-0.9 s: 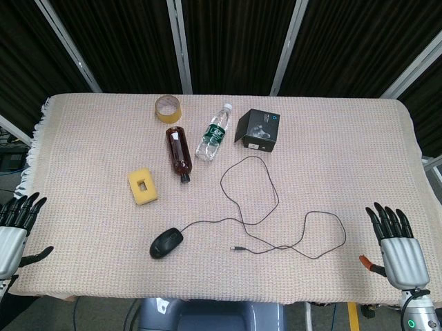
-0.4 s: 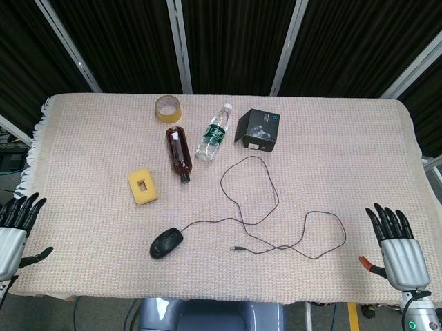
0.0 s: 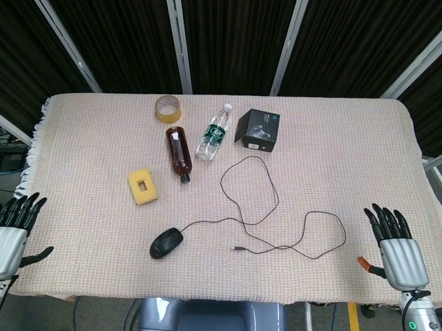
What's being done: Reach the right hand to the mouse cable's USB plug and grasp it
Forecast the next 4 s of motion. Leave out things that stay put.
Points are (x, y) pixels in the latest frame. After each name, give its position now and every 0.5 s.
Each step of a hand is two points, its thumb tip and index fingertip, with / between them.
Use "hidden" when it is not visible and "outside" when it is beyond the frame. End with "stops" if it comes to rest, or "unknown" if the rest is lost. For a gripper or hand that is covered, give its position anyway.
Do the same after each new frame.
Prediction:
right robot hand: (358, 258)/(365, 209) (342, 253)/(345, 203) (292, 247)/(292, 225) (255, 257)/(255, 245) (248, 255)/(247, 245) (241, 255)/(241, 245) (236, 253)/(238, 245) stops

